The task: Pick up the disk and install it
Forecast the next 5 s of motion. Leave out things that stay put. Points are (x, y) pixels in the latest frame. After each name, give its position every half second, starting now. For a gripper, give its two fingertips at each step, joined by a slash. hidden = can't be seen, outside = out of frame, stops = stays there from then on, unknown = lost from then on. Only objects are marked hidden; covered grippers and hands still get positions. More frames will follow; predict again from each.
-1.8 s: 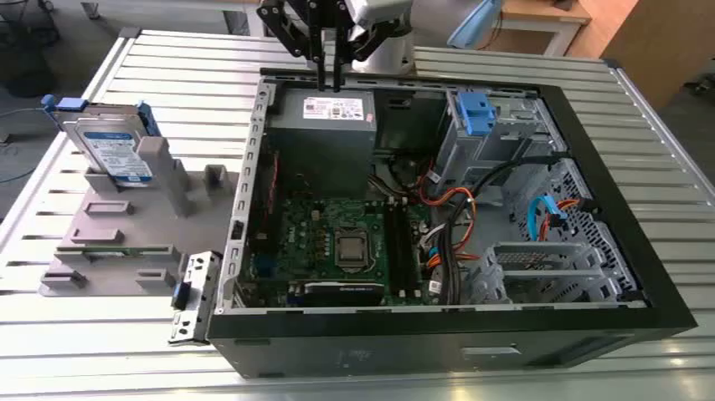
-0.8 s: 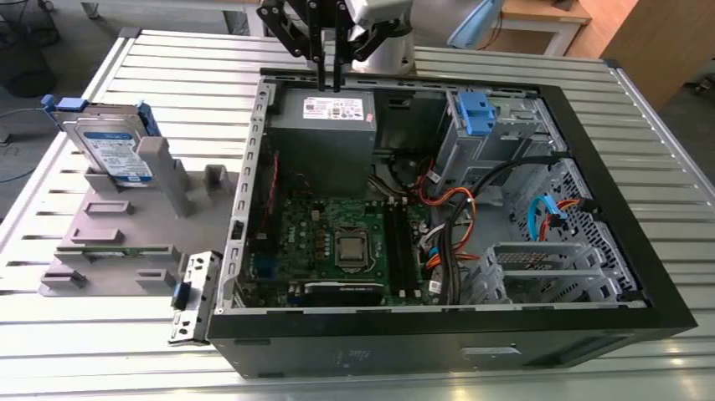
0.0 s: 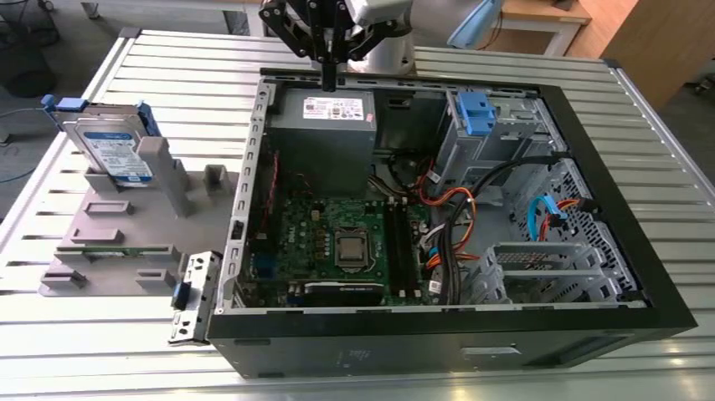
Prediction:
gripper: (332, 87)/(331, 87) (332, 87)/(331, 87) (332, 87)/(331, 87) (331, 87)/(330, 87) (327, 87)/(327, 87) (322, 86)/(322, 86) (318, 86)/(317, 86) (317, 86)/(316, 86) (315, 86)/(315, 86) (312, 86)/(311, 86) (307, 86)/(306, 86)

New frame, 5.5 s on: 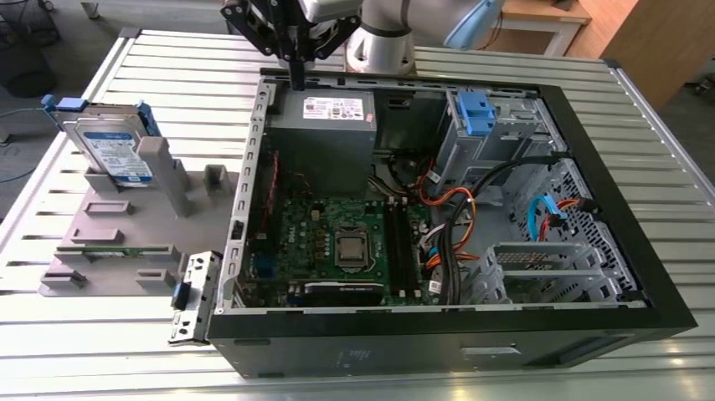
gripper: (302, 86)/(301, 86) (299, 86)/(298, 86) (297, 86)/(296, 86) (296, 86)/(295, 86) (295, 86)/(294, 86) (294, 86)/(293, 85) (292, 85)/(292, 85) stops

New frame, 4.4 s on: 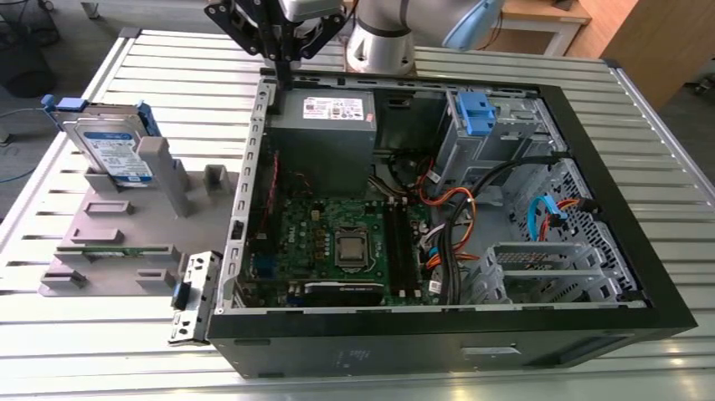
gripper: (289, 85)/(289, 85) (287, 85)/(287, 85) (285, 85)/(285, 85) (283, 85)/(282, 85) (281, 85)/(280, 85) (279, 85)/(279, 85) (277, 85)/(277, 85) (277, 85)/(276, 85) (275, 85)/(275, 85) (271, 85)/(271, 85) (266, 85)/(266, 85)

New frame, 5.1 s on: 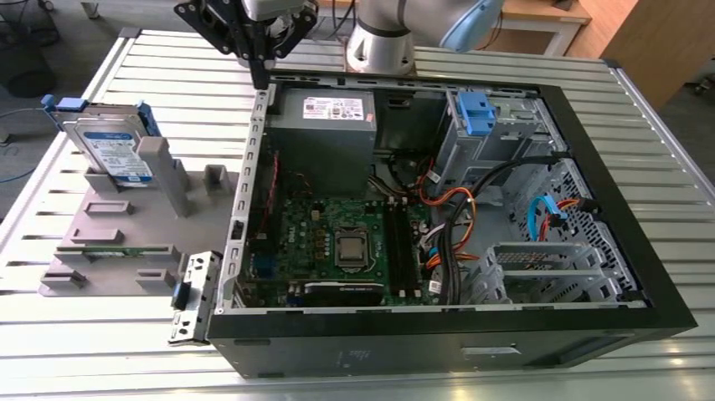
gripper: (265, 85)/(265, 85) (260, 85)/(259, 85) (254, 85)/(254, 85) (249, 85)/(249, 85) (245, 85)/(244, 85) (241, 85)/(241, 85) (235, 85)/(234, 85) (229, 85)/(228, 85) (224, 85)/(223, 85) (219, 84)/(219, 84) (215, 84)/(215, 84)

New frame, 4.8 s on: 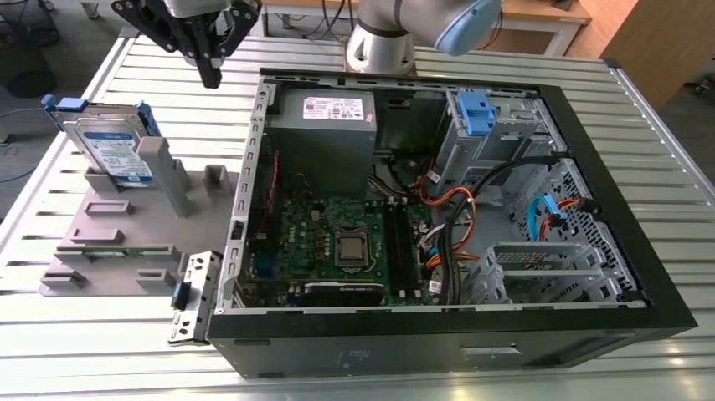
gripper: (217, 84)/(216, 84) (213, 84)/(212, 84) (208, 84)/(208, 84) (203, 84)/(203, 84) (198, 84)/(197, 84) (193, 84)/(192, 84) (187, 84)/(186, 84) (181, 84)/(180, 84) (175, 84)/(174, 84) (168, 84)/(168, 84) (162, 84)/(162, 84)

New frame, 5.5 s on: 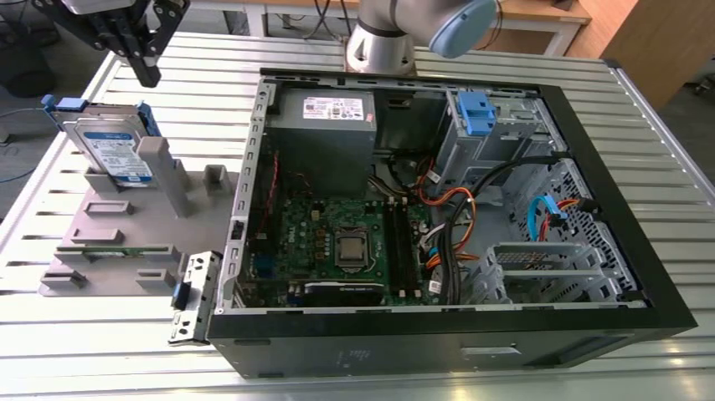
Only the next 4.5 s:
gripper: (156, 84)/(155, 84) (148, 84)/(148, 84) (142, 84)/(141, 84) (135, 84)/(135, 84) (130, 84)/(130, 84) (129, 84)/(128, 84) (129, 84)/(128, 84) (127, 85)/(127, 85) (125, 88)/(125, 88) (122, 90)/(122, 90)

